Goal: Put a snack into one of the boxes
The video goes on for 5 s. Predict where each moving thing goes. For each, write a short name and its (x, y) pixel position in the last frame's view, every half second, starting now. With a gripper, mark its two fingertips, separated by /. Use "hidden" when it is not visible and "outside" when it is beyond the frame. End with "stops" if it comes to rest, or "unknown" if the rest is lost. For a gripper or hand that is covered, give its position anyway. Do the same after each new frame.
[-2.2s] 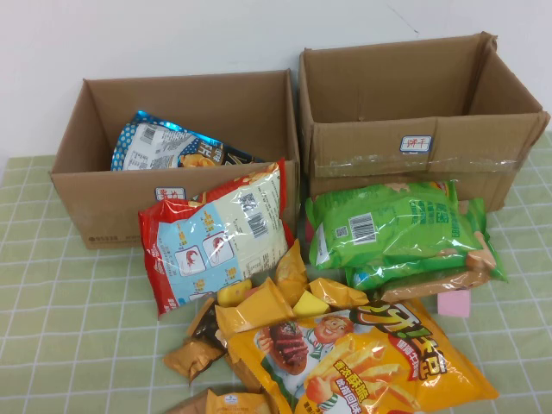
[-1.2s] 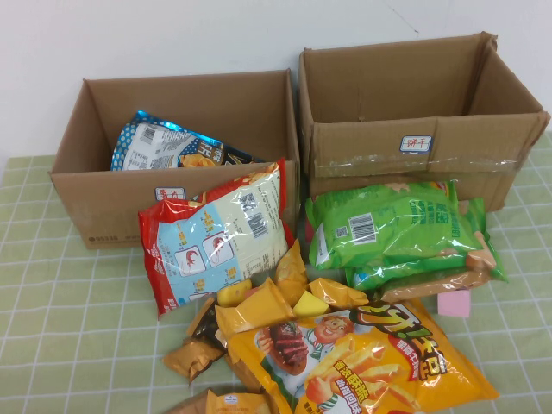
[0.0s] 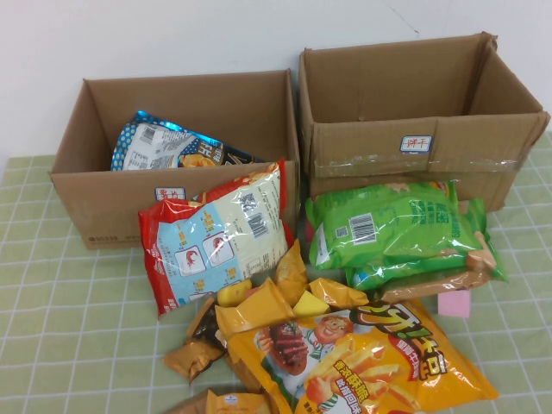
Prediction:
brown wrapped snack bar: (194, 410) (194, 410) (194, 410) (194, 410) (194, 410) hidden hidden hidden hidden (183, 410) (191, 406)
small orange cracker packet: (237, 410) (237, 410) (237, 410) (237, 410) (237, 410) (238, 410) (241, 410) (246, 407) (245, 405) (244, 405) (245, 399)
robot's left gripper: outside outside outside (35, 401)/(35, 401) (169, 406)/(186, 407) (214, 391)/(261, 403) (221, 386)/(267, 396) (203, 381)/(245, 398) outside outside (186, 389)/(231, 399)

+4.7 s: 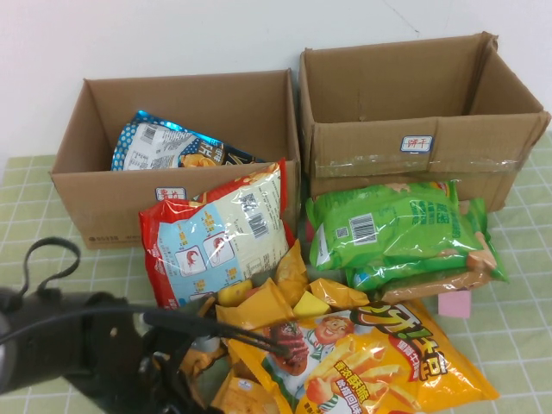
brown wrapped snack bar: (186, 410) (195, 404) (195, 404) hidden (188, 402) (214, 264) (305, 94) hidden hidden hidden hidden
small bronze snack packet: (197, 355) hidden hidden hidden hidden (165, 359) stops
robot's left gripper: outside (156, 357)/(203, 364) (183, 385)/(232, 388) (192, 401)/(240, 403) (196, 403)/(236, 407) (184, 252)/(227, 263) outside outside/(396, 7) outside (107, 109)/(108, 109) (53, 356)/(54, 357)
robot's right gripper: outside outside outside outside outside outside outside outside outside (433, 328)/(450, 307) outside/(372, 369)

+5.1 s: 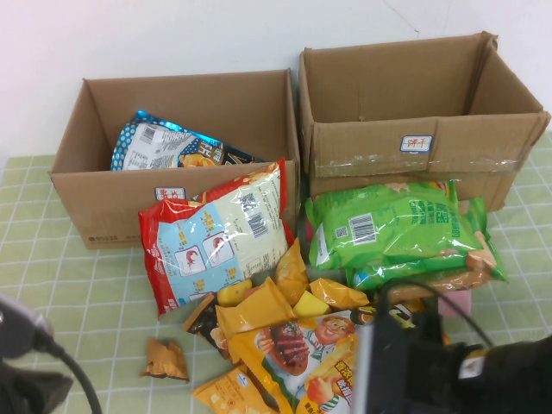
large yellow fries bag: (361, 366) (347, 357) (325, 330) (266, 225) (194, 95) (173, 90) (181, 130) stops
brown wrapped snack bar: (435, 283) (440, 275) (443, 278) (437, 301) (429, 329) stops
robot's left gripper: (52, 376)/(52, 377) (53, 391)/(54, 391) (59, 379)/(60, 380) (59, 380)/(60, 380) (60, 380)/(61, 381) (63, 383)/(64, 383) (67, 372)/(67, 372) (42, 343)/(43, 343) (25, 324)/(26, 324) (5, 368)/(6, 368) outside
robot's right gripper: outside/(359, 370) (327, 402)/(329, 357) (292, 356)/(299, 331) (245, 237)/(264, 213) (174, 24)/(197, 9) (164, 57)/(187, 43) (176, 25)/(212, 13) outside (323, 188)/(323, 188) outside outside

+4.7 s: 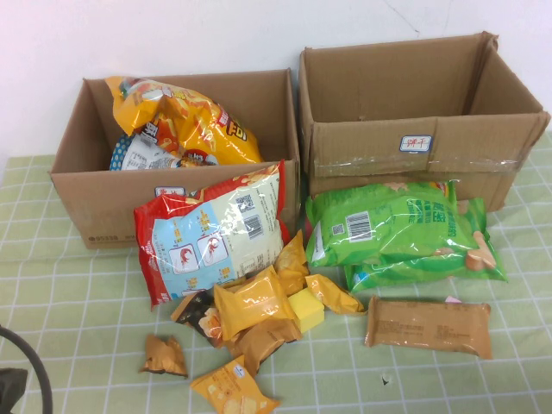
robot's left gripper: (3, 371)/(4, 372) outside outside (16, 335)/(16, 335) (16, 335)/(16, 335) (16, 336)/(16, 336) outside outside stops

